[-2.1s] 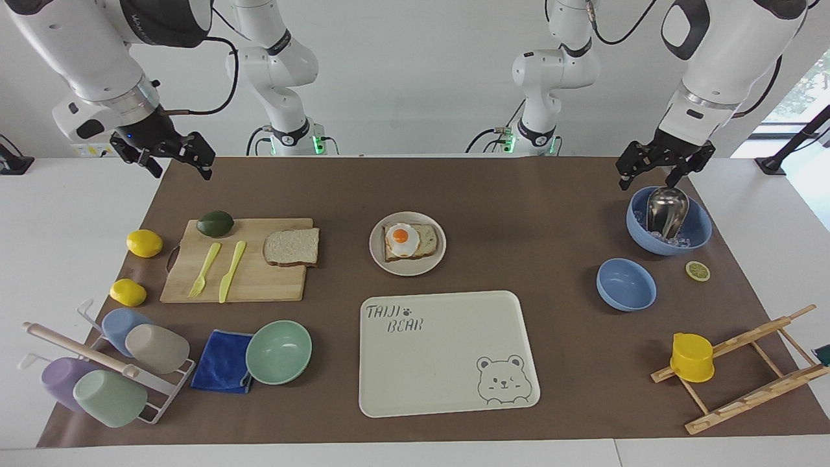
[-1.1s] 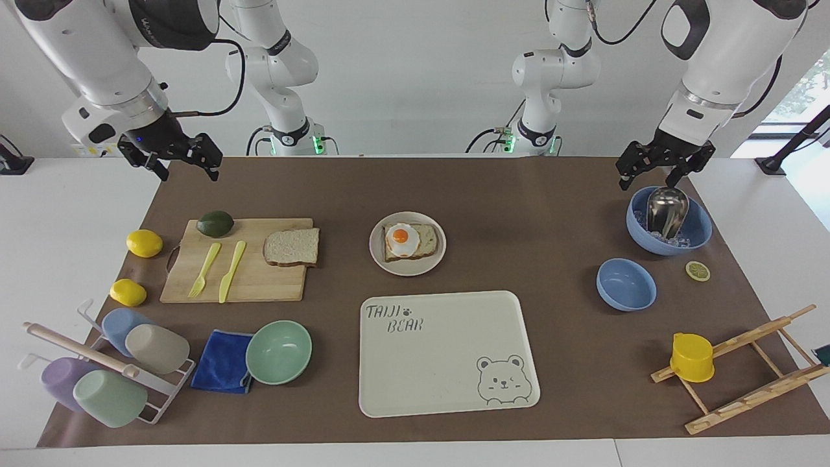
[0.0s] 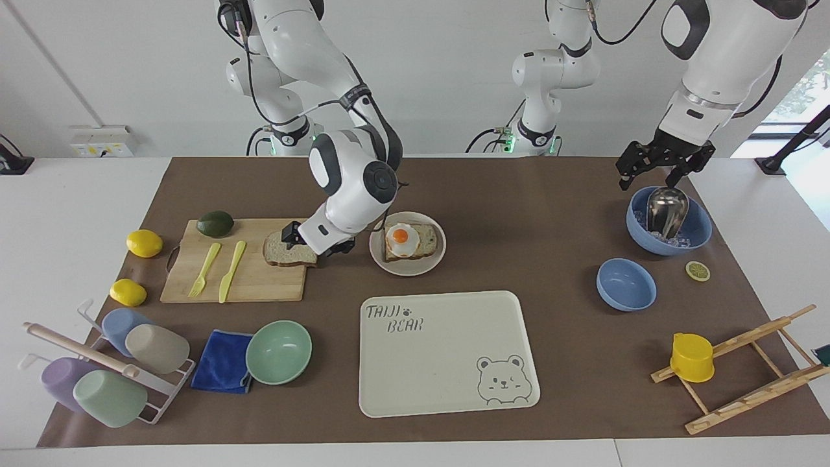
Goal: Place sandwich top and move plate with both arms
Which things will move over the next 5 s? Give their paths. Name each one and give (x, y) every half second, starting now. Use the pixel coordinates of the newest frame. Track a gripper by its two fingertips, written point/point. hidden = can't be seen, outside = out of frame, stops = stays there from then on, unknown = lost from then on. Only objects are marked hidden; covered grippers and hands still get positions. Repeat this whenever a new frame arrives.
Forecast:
plain bread slice: (292, 246) (292, 246) (292, 246) (292, 246) (290, 246) (297, 245) (331, 236) (380, 237) (395, 240) (400, 242) (406, 243)
robot's right gripper: (292, 250)/(327, 257) (294, 249)/(327, 256) (292, 243)/(323, 250) (294, 244)/(321, 249) (299, 244)/(315, 247) (311, 237)/(316, 239) (367, 220)/(370, 221) (400, 224)/(404, 224) (410, 230)/(414, 230) (412, 232)/(422, 233) (402, 227)/(436, 231)

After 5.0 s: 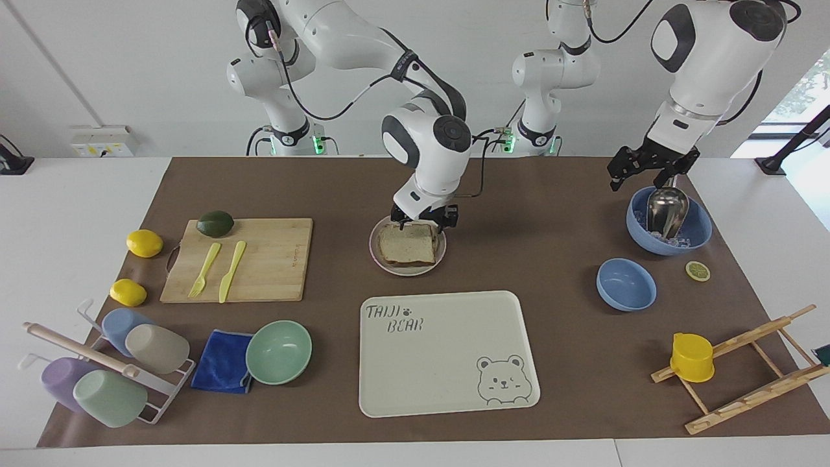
robot's left gripper: (617, 187)/(657, 185) (601, 193)/(638, 192) (550, 207)/(585, 208) (485, 218)/(519, 220) (445, 233)/(478, 237) (440, 242)/(470, 245) (441, 244)/(460, 246) (440, 245)/(454, 246) (441, 248)/(449, 249) stops
robot's right gripper: (402, 227)/(436, 231) (345, 235)/(385, 240) (245, 210)/(288, 216) (191, 180)/(237, 182) (181, 170)/(227, 173) (153, 173)/(198, 175) stops

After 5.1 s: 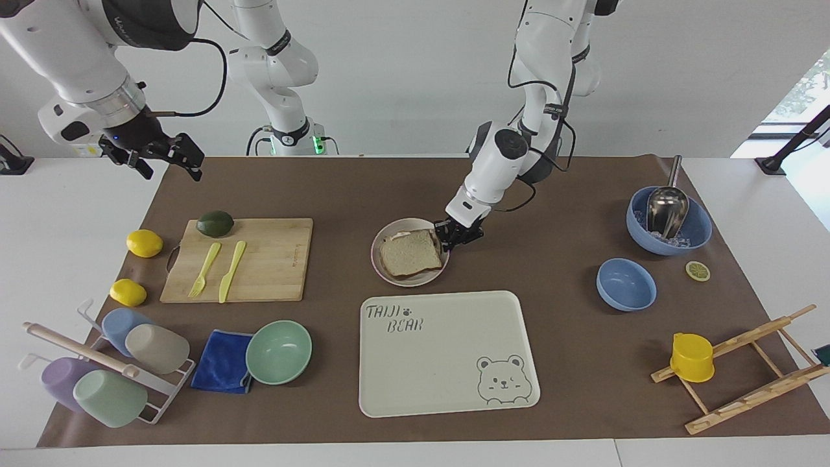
plain bread slice: (411, 253) (422, 263) (445, 292) (444, 329) (442, 340) stops
round white plate: (410, 252) (420, 260) (441, 289) (442, 324) (439, 337) stops
bread slice with fried egg: (412, 250) (422, 259) (442, 287) (442, 322) (439, 334) stops
robot's left gripper: (445, 249)/(446, 249) (466, 259)/(467, 259) (481, 293)/(482, 293) (482, 319)/(483, 319) (478, 329)/(480, 329) (471, 328)/(485, 328) (468, 317)/(501, 318) (495, 289)/(529, 290) (567, 246)/(604, 245) (614, 189)/(653, 185) (606, 176)/(648, 177)

